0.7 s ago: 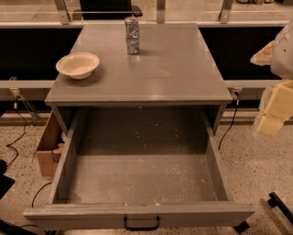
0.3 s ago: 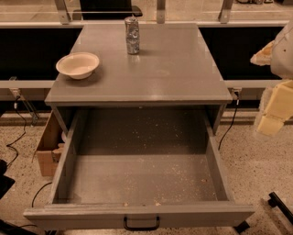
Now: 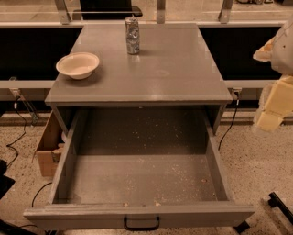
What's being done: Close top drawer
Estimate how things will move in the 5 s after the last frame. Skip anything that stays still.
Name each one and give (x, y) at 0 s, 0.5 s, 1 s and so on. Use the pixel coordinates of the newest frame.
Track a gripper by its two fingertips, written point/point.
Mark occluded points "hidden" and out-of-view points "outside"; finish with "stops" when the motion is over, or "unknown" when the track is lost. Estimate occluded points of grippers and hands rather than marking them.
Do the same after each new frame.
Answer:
grey drawer with black handle: (141, 172) (141, 172) (141, 172) (141, 172) (141, 172) (141, 172) (141, 170) (141, 167) (141, 164) (140, 157) (141, 149)
robot gripper with yellow fingers: (254, 56)/(260, 130) (254, 105)/(254, 149) (253, 159)/(252, 179) (248, 215)/(249, 218) outside outside outside outside (188, 220)/(188, 224) (182, 208)/(183, 211) (180, 200)/(180, 204)

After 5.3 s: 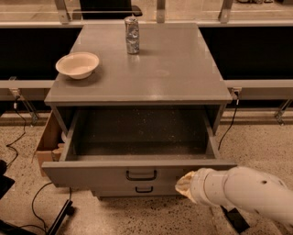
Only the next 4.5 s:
grey drawer with black handle: (141, 147) (141, 142) (141, 140) (141, 134) (141, 130) (141, 128) stops
robot gripper with yellow fingers: (176, 185)/(176, 189) (173, 175)/(173, 178) (171, 166)/(171, 169) (172, 154)/(172, 157) (173, 145)/(173, 148) (173, 145)/(173, 148) (172, 145)/(172, 149) (188, 146)/(187, 150) (212, 137)/(212, 141) (226, 136)/(226, 140)

